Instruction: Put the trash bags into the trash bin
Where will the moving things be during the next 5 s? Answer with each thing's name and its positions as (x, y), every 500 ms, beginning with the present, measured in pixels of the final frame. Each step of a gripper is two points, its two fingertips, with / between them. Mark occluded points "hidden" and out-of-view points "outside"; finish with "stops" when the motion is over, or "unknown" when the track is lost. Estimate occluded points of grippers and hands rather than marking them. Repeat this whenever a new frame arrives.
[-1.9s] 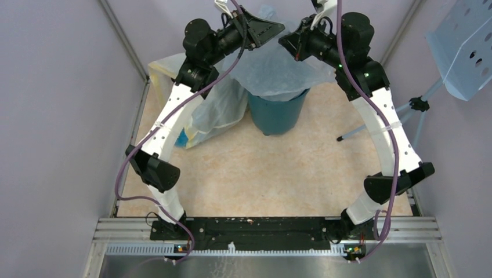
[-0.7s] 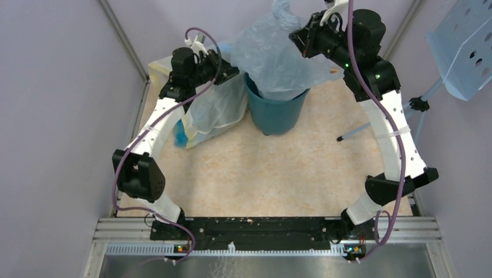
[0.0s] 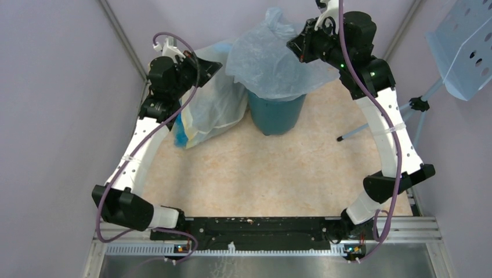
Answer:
translucent blue trash bag: (276, 60) (283, 62) (291, 65) (293, 67) (289, 67) (288, 68) (288, 68) (288, 68) (291, 68) stops
robot's left gripper: (221, 64)/(221, 64) (255, 66)/(255, 66) (277, 83)/(277, 83) (271, 86)/(272, 86) (238, 60)/(247, 55) (246, 56)/(253, 52) (254, 54)/(255, 54) (256, 63)/(258, 62) (265, 76)/(269, 75) (234, 67)/(246, 63) (240, 66)/(249, 61)
robot's right gripper: (287, 43)/(287, 43) (287, 43)/(287, 43) (280, 57)/(280, 57) (281, 61)/(281, 61) (282, 65)/(282, 65) (283, 67)/(283, 67) (282, 68)/(282, 68) (281, 68)/(281, 68) (270, 78)/(271, 78) (266, 81)/(266, 81) (263, 82)/(263, 81)

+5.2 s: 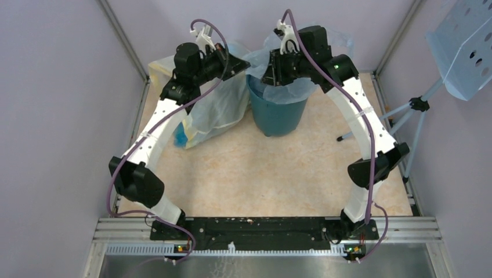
translucent blue trash bag: (293, 67) (289, 68) (284, 67) (287, 65) (288, 64) (286, 66) (283, 76) (284, 74) (282, 72) stops
robot's left gripper: (249, 63)/(249, 63) (246, 69)/(246, 69) (234, 69)/(234, 69) (229, 67)/(229, 67) (225, 61)/(225, 61) (227, 63)/(227, 63) (232, 79)/(232, 79) (235, 86)/(235, 86) (233, 80)/(233, 80) (231, 78)/(231, 78) (230, 88)/(230, 88)
robot's right gripper: (261, 82)/(265, 80) (271, 63)/(278, 61) (284, 56)/(286, 56) (279, 90)/(279, 90) (284, 98)/(284, 98) (281, 114)/(281, 114) (285, 133)/(285, 133) (281, 120)/(281, 120) (282, 110)/(284, 110) (283, 92)/(292, 91) (292, 89)/(302, 88)

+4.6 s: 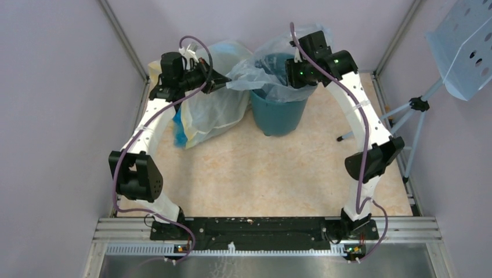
translucent blue trash bag: (281, 68) (279, 71) (277, 76) (276, 78) (277, 81) stops
robot's left gripper: (231, 80)/(231, 80) (230, 90)/(230, 90) (228, 101)/(228, 101) (228, 102)/(228, 102) (229, 109)/(229, 109) (230, 106)/(230, 106) (230, 106)/(230, 106) (228, 109)/(228, 109) (229, 109)/(229, 109) (228, 102)/(231, 101) (213, 100)/(227, 91)
robot's right gripper: (287, 91)/(297, 89) (293, 95)/(304, 94) (300, 85)/(312, 85) (300, 105)/(308, 105) (303, 111)/(311, 112) (312, 89)/(325, 92) (313, 84)/(320, 89) (315, 94)/(322, 99) (317, 97)/(317, 97) (318, 91)/(325, 95) (323, 67)/(337, 68)

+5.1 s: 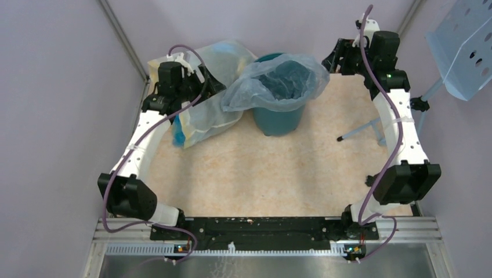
translucent blue trash bag: (277, 84) (279, 84) (280, 83) (282, 86) (284, 102) (279, 125) (282, 129) (281, 130) (279, 131) (277, 133) (272, 137)
teal trash bin: (278, 96) (278, 96) (278, 96) (279, 99) (282, 115) (275, 134) (278, 139) (277, 139) (275, 140) (273, 140) (269, 142)
robot's left gripper: (211, 95)/(225, 87) (235, 94)/(252, 89) (242, 93)/(257, 87) (251, 88)/(253, 88) (253, 90)/(253, 90) (251, 104)/(251, 104) (254, 107)/(254, 107) (252, 107)/(252, 107) (253, 108)/(253, 108) (252, 108)/(252, 108) (248, 112)/(248, 112)
robot's right gripper: (322, 62)/(337, 62) (302, 65)/(315, 59) (304, 59)/(315, 53) (302, 61)/(312, 55) (303, 66)/(318, 60) (293, 91)/(305, 83) (283, 105)/(290, 97) (288, 105)/(294, 99) (291, 100)/(291, 100) (295, 94)/(295, 93) (300, 109)/(300, 109)

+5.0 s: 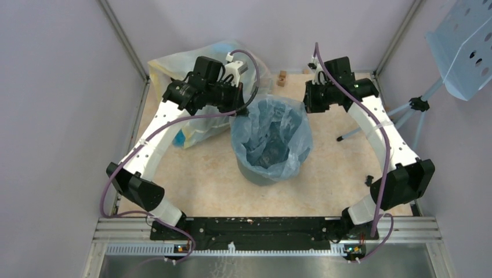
translucent blue trash bag: (271, 137) (269, 134) (265, 130) (264, 127) (266, 129) (267, 133) (272, 131) (276, 128) stops
robot's left gripper: (248, 113)/(248, 113) (241, 116)/(241, 116) (234, 116)/(234, 116) (233, 116)/(233, 116) (230, 121)/(230, 121) (230, 122)/(230, 122) (227, 126)/(227, 126) (226, 129)/(239, 118) (208, 128)/(217, 117) (223, 134)/(230, 124) (227, 133)/(231, 125)
robot's right gripper: (300, 111)/(300, 111) (306, 110)/(310, 110) (296, 102)/(316, 98) (288, 114)/(298, 110) (311, 116)/(311, 116) (299, 139)/(299, 139) (306, 121)/(315, 123) (311, 121)/(327, 125) (327, 128)/(343, 134) (325, 144)/(339, 151) (318, 147)/(329, 154)

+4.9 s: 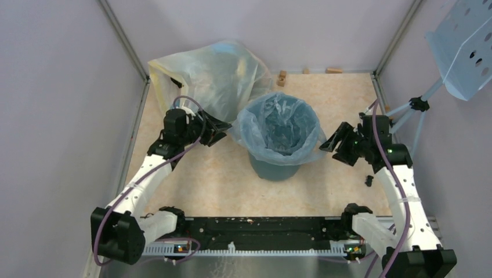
robot's left gripper: (226, 133)/(230, 125) (231, 135)/(234, 129) (235, 140)/(235, 140) (238, 148)/(238, 148) (226, 136)/(230, 133) (230, 148)/(237, 140) (237, 141)/(242, 134) (242, 142)/(242, 142) (241, 154)/(241, 154) stops
robot's right gripper: (322, 147)/(333, 155) (312, 149)/(319, 154) (311, 156)/(311, 156) (310, 156)/(311, 156) (311, 153)/(315, 155) (311, 151)/(316, 154) (311, 151)/(315, 154) (310, 153)/(310, 153) (311, 158)/(314, 160) (331, 111)/(332, 111) (275, 127)/(275, 127)

